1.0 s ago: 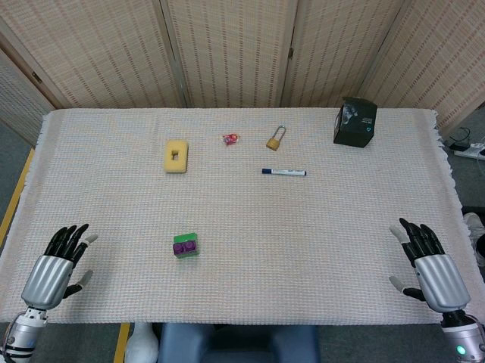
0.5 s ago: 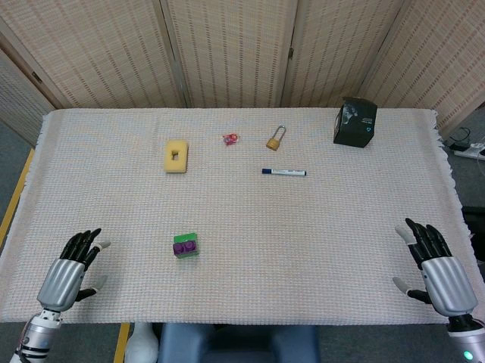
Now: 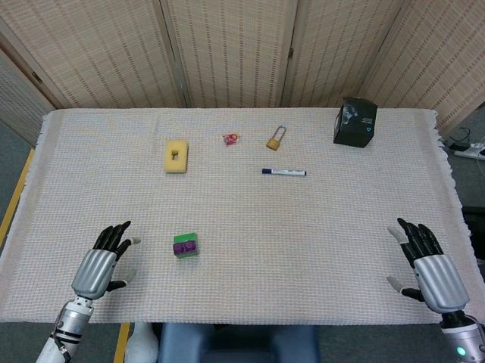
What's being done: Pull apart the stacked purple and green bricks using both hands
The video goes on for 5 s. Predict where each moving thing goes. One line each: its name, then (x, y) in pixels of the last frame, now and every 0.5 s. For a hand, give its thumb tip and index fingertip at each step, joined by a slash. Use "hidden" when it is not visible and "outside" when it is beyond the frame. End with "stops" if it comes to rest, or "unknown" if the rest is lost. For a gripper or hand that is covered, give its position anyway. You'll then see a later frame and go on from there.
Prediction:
purple brick: (185, 247) (185, 247) (185, 247) (185, 247) (184, 247) (180, 242) (178, 244) (189, 248) (198, 252) (207, 255) (211, 256)
green brick: (186, 245) (186, 245) (186, 245) (186, 245) (186, 244) (182, 236) (184, 237) (196, 244) (205, 247) (214, 250) (218, 250)
left robot hand: (135, 271)/(140, 240) (158, 275)/(168, 239) (171, 270)/(180, 234) (177, 261)/(182, 237) (179, 256)/(181, 239) (174, 251)/(175, 234) (173, 254)/(173, 236) (183, 259)/(185, 240) (192, 262)/(194, 244) (202, 265)/(203, 247) (205, 266)/(208, 248)
right robot hand: (388, 278)/(389, 227) (391, 275)/(393, 224) (399, 272)/(404, 220) (401, 270)/(406, 219) (400, 269)/(406, 218) (392, 268)/(396, 217) (344, 263)/(340, 211) (270, 259)/(260, 210) (249, 268)/(239, 217) (233, 270)/(224, 218) (227, 272)/(214, 233)

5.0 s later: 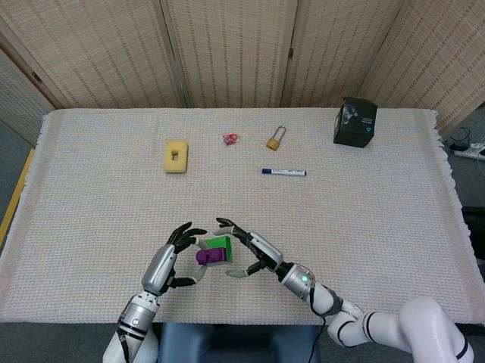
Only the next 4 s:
purple brick: (211, 256) (209, 261) (210, 260) (208, 259) (196, 250) (188, 249) (196, 252) (208, 268) (208, 268)
green brick: (218, 250) (221, 252) (222, 250) (233, 242) (254, 234) (310, 225) (320, 228) (315, 219) (318, 220)
left robot hand: (205, 266)/(208, 248) (205, 271)/(208, 253) (206, 270)/(208, 253) (206, 268)/(208, 251) (194, 259)/(196, 242) (184, 256)/(187, 242) (190, 260)/(193, 245) (190, 262)/(196, 226) (154, 262)/(167, 227)
right robot hand: (227, 272)/(214, 233) (225, 267)/(217, 237) (227, 265)/(222, 234) (239, 256)/(235, 226) (261, 247)/(258, 218) (317, 237)/(305, 212) (327, 239)/(321, 213) (332, 245)/(325, 200) (358, 248)/(353, 200)

